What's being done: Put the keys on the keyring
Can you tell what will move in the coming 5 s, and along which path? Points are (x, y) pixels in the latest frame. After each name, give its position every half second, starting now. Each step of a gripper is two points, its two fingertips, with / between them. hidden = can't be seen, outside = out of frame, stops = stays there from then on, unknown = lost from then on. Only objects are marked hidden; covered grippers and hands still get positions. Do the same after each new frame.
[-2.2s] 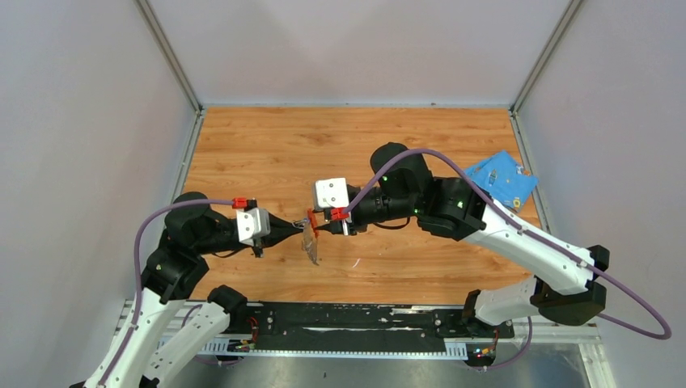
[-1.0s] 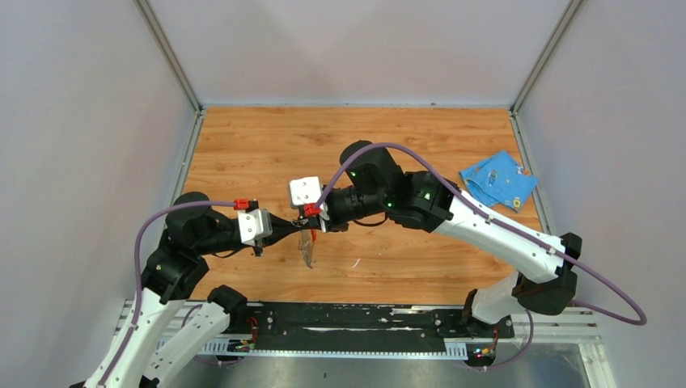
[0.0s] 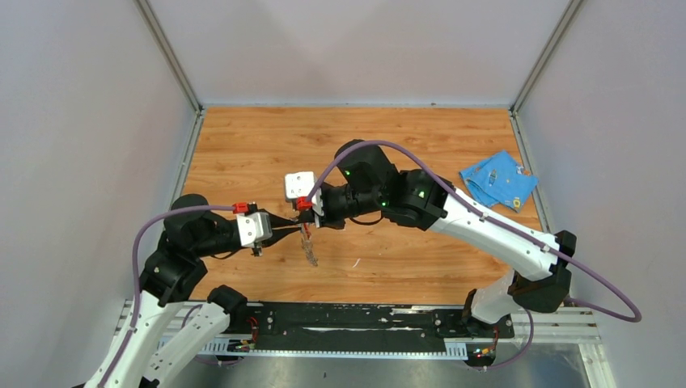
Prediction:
robot's left gripper: (301, 223)/(302, 226) (287, 220)/(290, 232) (300, 217)/(302, 229) (306, 222)/(307, 227) (305, 227)/(305, 227) (304, 230)/(304, 230) (304, 229)/(304, 229) (304, 228)/(304, 228) (299, 225)/(300, 234) (299, 222)/(301, 232) (299, 229)/(299, 231)
robot's right gripper: (298, 219)/(298, 219) (305, 216)/(305, 216) (303, 220)/(303, 220) (301, 222)/(301, 222) (304, 222)/(304, 217) (312, 219)/(311, 207) (310, 228)/(309, 216) (305, 229)/(305, 228) (310, 235)/(310, 235) (310, 232)/(310, 232) (306, 229)/(306, 229)

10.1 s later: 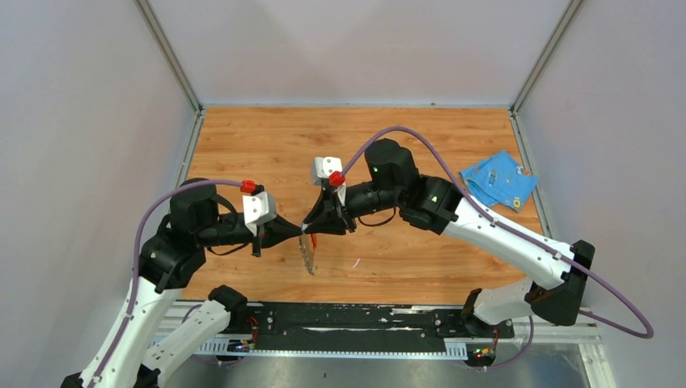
robot's left gripper: (303, 231)/(303, 231) (302, 232)/(302, 232) (303, 232)/(303, 232) (303, 233)/(303, 233) (303, 232)/(303, 232) (298, 223)/(301, 238) (301, 215)/(303, 233) (308, 223)/(309, 236) (308, 227)/(309, 235) stops

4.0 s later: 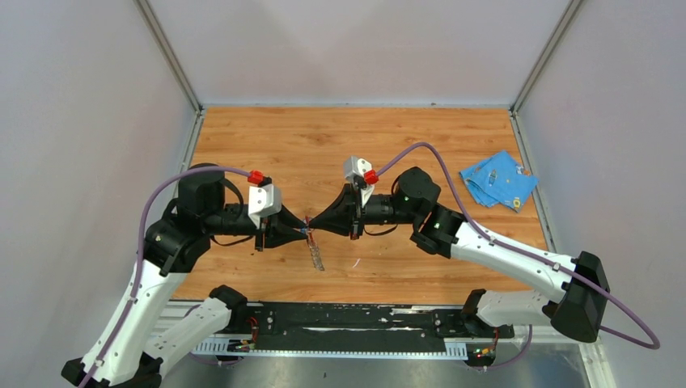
metal keyring holder with red handle: (314, 247) (311, 243) (308, 239) (304, 235) (301, 235) (295, 230) (297, 231) (296, 235) (302, 237) (310, 238) (308, 240)
robot's left gripper: (308, 227)/(309, 235) (309, 228)/(310, 230) (308, 228)/(308, 228) (302, 223)/(302, 223) (294, 215)/(294, 215) (291, 217)/(291, 217) (293, 217)/(293, 217) (293, 217)/(293, 217) (294, 218)/(294, 218) (289, 216)/(289, 236) (302, 209)/(303, 230)
robot's right gripper: (309, 223)/(309, 223) (309, 224)/(309, 224) (310, 227)/(310, 226) (313, 222)/(313, 210) (316, 222)/(316, 210) (305, 214)/(306, 203) (297, 216)/(297, 207) (296, 214)/(296, 214) (296, 214)/(296, 214) (307, 213)/(307, 213) (310, 215)/(310, 215)

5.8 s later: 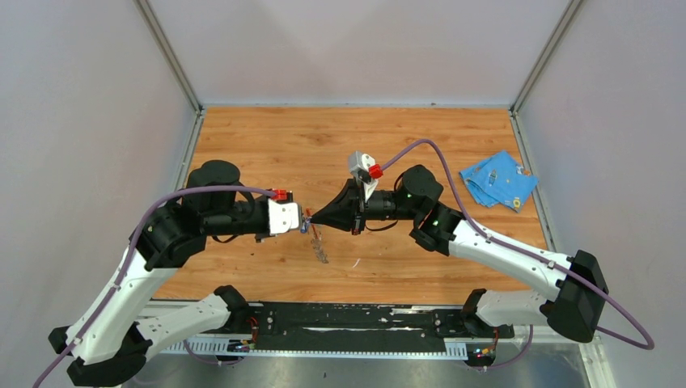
metal keyring holder with red handle: (316, 239) (318, 239) (311, 242) (312, 240) (315, 241) (316, 243) (317, 245) (309, 227) (307, 212) (311, 200) (314, 195)
robot's left gripper: (303, 215)/(303, 220) (304, 221)/(304, 221) (304, 225)/(304, 225) (306, 225)/(306, 236) (299, 217)/(302, 235) (310, 225)/(311, 233) (311, 227)/(311, 227) (307, 206)/(307, 206) (304, 189)/(304, 189) stops
robot's right gripper: (310, 218)/(310, 218) (310, 218)/(310, 218) (309, 216)/(309, 216) (310, 215)/(310, 215) (310, 217)/(310, 217) (310, 222)/(310, 222) (311, 225)/(311, 225) (320, 212)/(322, 196) (305, 224)/(319, 194) (308, 205)/(324, 187) (318, 194)/(318, 194)

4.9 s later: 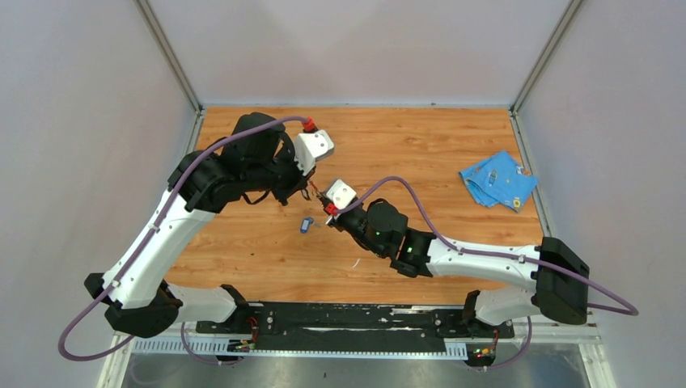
metal keyring holder with red handle: (314, 194) (312, 200) (323, 197) (322, 212) (320, 222) (317, 224) (314, 226) (305, 231) (304, 233) (312, 232) (319, 232)
robot's left gripper: (306, 184)/(306, 184) (303, 187)/(303, 187) (310, 183)/(310, 183) (310, 200)/(310, 200) (310, 206)/(310, 206) (306, 210)/(306, 210) (305, 211)/(305, 211) (304, 212)/(304, 212) (304, 212)/(304, 212) (305, 211)/(305, 211) (302, 208)/(302, 222)
robot's right gripper: (318, 194)/(318, 194) (314, 207)/(325, 191) (322, 206)/(339, 185) (326, 211)/(329, 190) (314, 208)/(314, 198) (311, 210)/(311, 198) (310, 210)/(309, 202) (308, 209)/(308, 204) (306, 210)/(306, 209) (307, 210)/(307, 210) (314, 211)/(314, 211)

